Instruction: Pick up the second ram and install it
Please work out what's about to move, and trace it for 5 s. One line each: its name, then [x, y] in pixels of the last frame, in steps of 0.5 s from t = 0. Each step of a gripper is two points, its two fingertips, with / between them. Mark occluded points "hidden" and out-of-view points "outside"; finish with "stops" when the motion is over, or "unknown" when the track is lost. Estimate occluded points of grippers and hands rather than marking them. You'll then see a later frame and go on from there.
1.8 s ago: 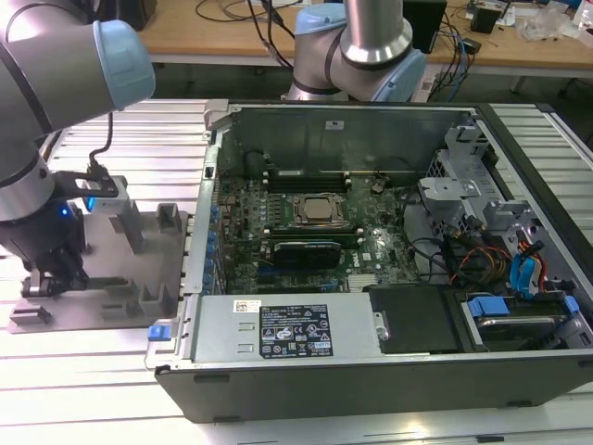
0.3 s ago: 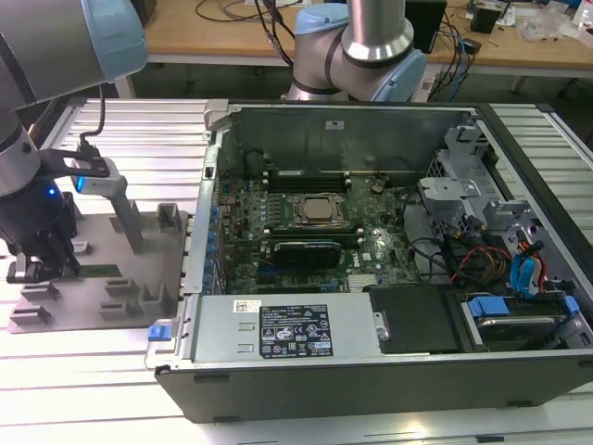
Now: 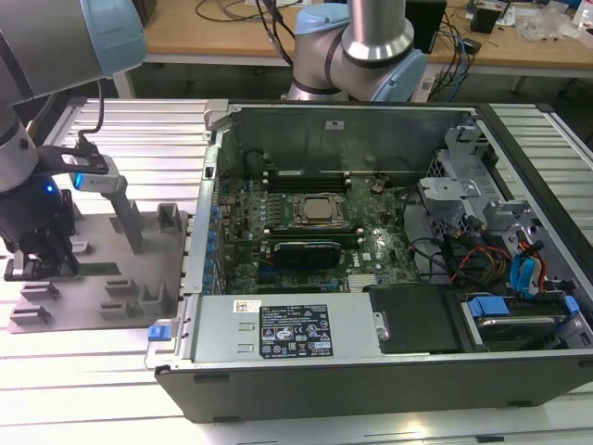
green RAM stick: [69, 271] [65, 266] [62, 261] [57, 256] [53, 251] [49, 244] [44, 236] [40, 228] [34, 222] [29, 216] [24, 210]
robot gripper: [54, 273]/[56, 268] [50, 269]/[52, 263] [47, 264]/[49, 258] [43, 258]/[44, 252] [39, 253]/[41, 247] [35, 246]/[37, 241] [29, 238]/[31, 232] [23, 230]/[25, 224] [18, 224]/[19, 218] [13, 218]/[15, 213] [8, 212]/[10, 207]

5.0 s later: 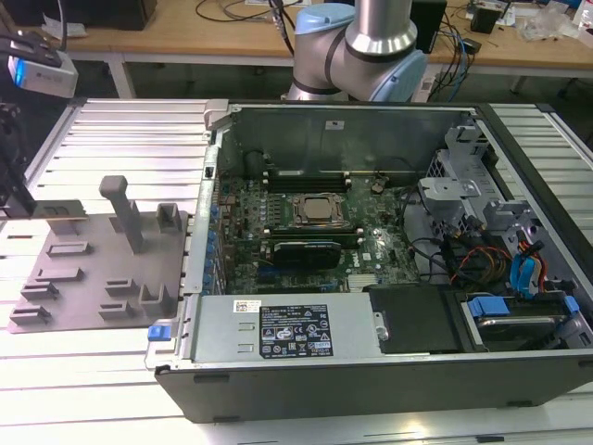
green RAM stick: [24, 210] [18, 201] [11, 191] [6, 180] [1, 168] [0, 156] [0, 145] [0, 135] [0, 132] [15, 136] [52, 147]
robot gripper: [8, 212]/[10, 207] [5, 203]/[7, 197] [2, 193]/[3, 188] [0, 185]/[0, 180] outside outside outside outside outside outside [55, 153]/[58, 147]

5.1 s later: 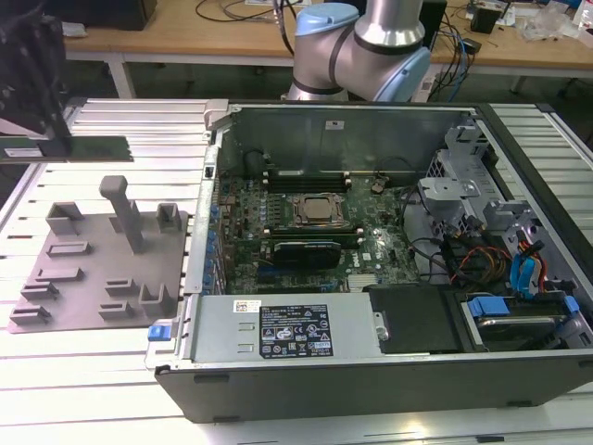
green RAM stick: [59, 149] [81, 157] [102, 164] [124, 172] [145, 180] [165, 184] [182, 186] [198, 187] [211, 187] [230, 189] [252, 191]
robot gripper: [55, 153]/[58, 147] [78, 161]/[82, 155] [102, 168]/[105, 162] [126, 176]/[129, 170] [150, 183]/[152, 177] [170, 188]/[172, 181] [186, 189]/[188, 182] [202, 189]/[203, 183] [217, 190]/[218, 183] [237, 192]/[238, 185] [259, 194]/[259, 188]

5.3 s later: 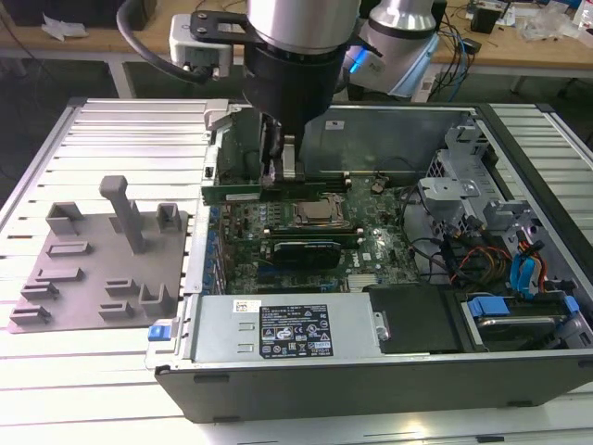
green RAM stick: [265, 193] [275, 195] [282, 192] [286, 186] [294, 185] [302, 184] [306, 184] stops
robot gripper: [272, 196]/[272, 189] [283, 198]/[283, 191] [289, 195]/[289, 189] [293, 189]/[293, 184] [301, 188]/[301, 182] [310, 186]/[310, 180] [315, 185]/[315, 180] stops

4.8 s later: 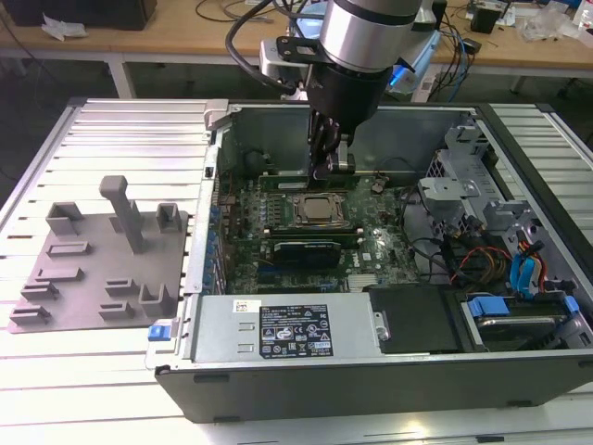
green RAM stick: [309, 184] [309, 190] [309, 195] [309, 199] [309, 202] [309, 205] [308, 209] [308, 213] [310, 215] [313, 217] [314, 222]
robot gripper: [318, 186]/[318, 181] [317, 192]/[317, 186] [317, 197]/[317, 191] [317, 201]/[317, 195] [316, 204]/[316, 198] [316, 207]/[316, 201] [315, 210]/[315, 205] [314, 214]/[314, 208] [316, 216]/[316, 210] [319, 218]/[319, 212] [320, 223]/[320, 217]

